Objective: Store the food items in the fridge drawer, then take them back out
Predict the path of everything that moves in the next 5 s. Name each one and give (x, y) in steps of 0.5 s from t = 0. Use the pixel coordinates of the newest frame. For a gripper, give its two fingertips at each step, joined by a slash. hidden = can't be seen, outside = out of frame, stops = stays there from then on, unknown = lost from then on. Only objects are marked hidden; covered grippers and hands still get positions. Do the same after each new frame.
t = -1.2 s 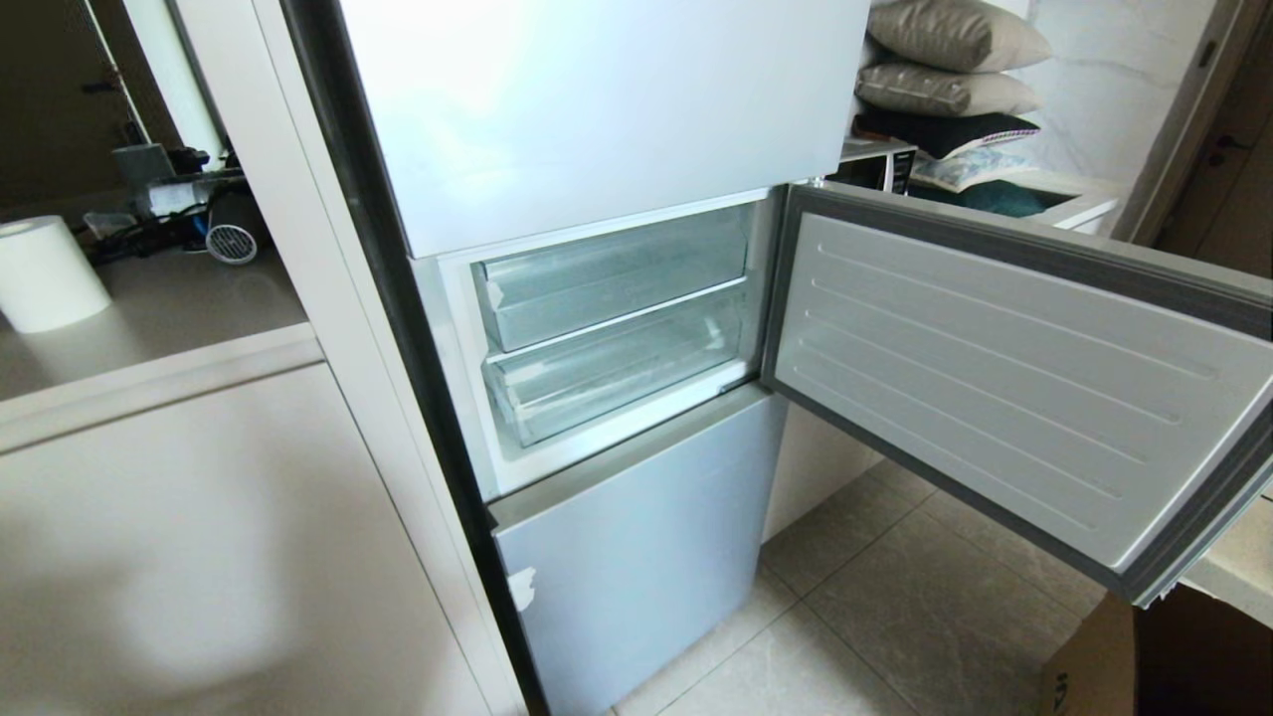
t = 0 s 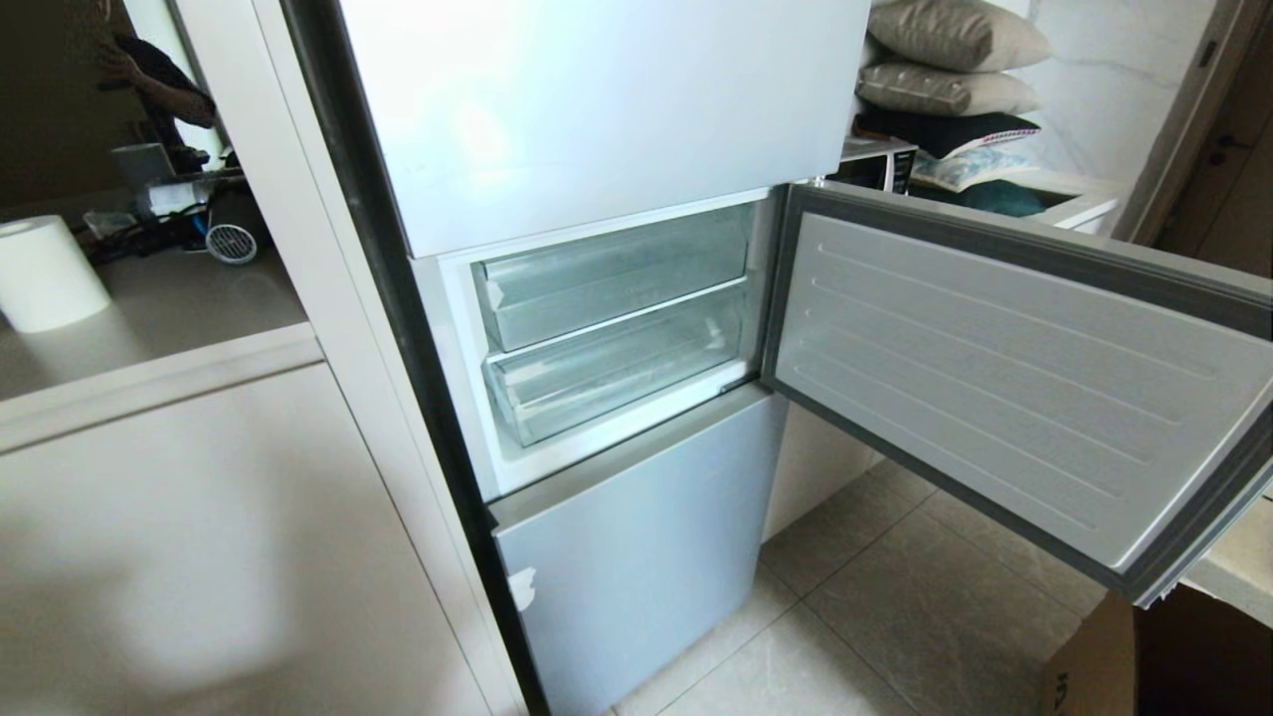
silver fridge door: (1006, 364) (1006, 364) (1006, 364) (1004, 366) (993, 374) (950, 395) (907, 417) (751, 386) (700, 383) (712, 391) (678, 376)
robot's right gripper: outside outside outside outside (1250, 406)/(1251, 407) (1146, 417)/(1147, 418) (1078, 428)/(1079, 429) (1052, 451)/(1053, 452) (949, 444)/(951, 444) (787, 413)/(788, 413) (738, 413)/(739, 413)

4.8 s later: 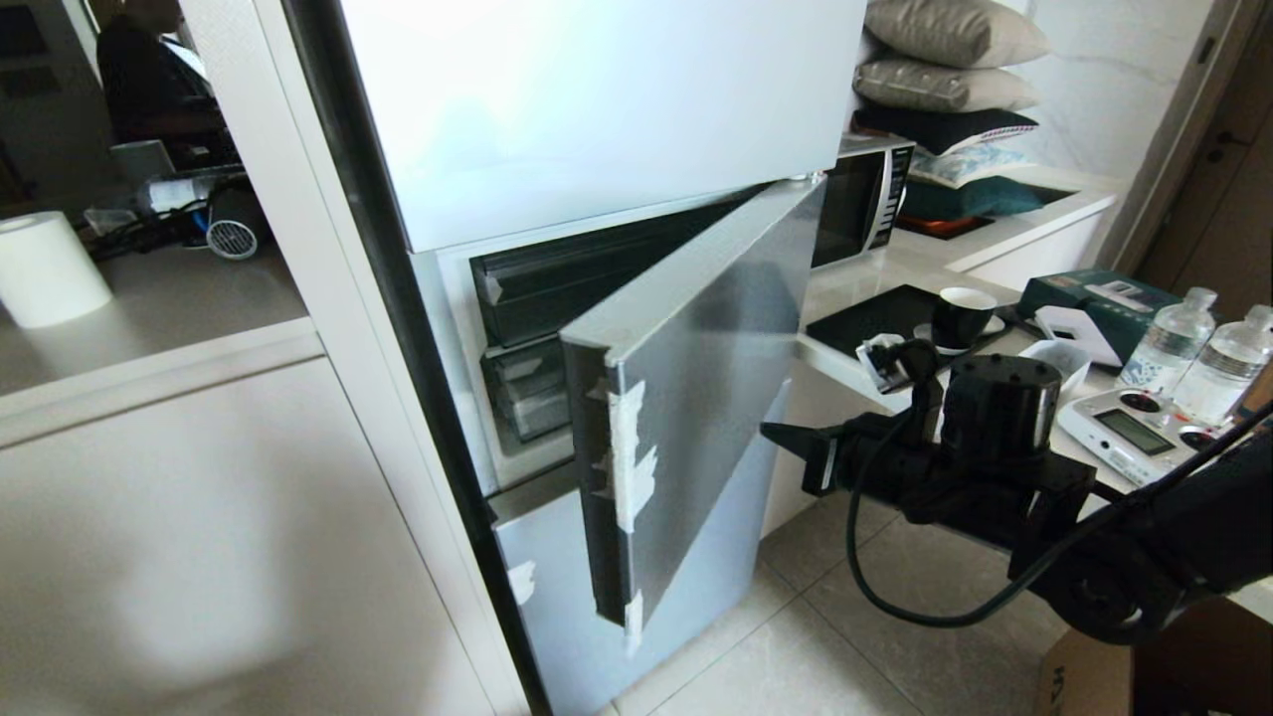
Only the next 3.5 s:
silver fridge door: (688, 382) (664, 366) (639, 351) (623, 340) stops
robot's right gripper: (760, 425)/(762, 424) (680, 390)/(681, 389) (614, 367)/(615, 366) (594, 357)/(595, 357) (607, 384)/(609, 384) (799, 340)/(800, 339) outside outside

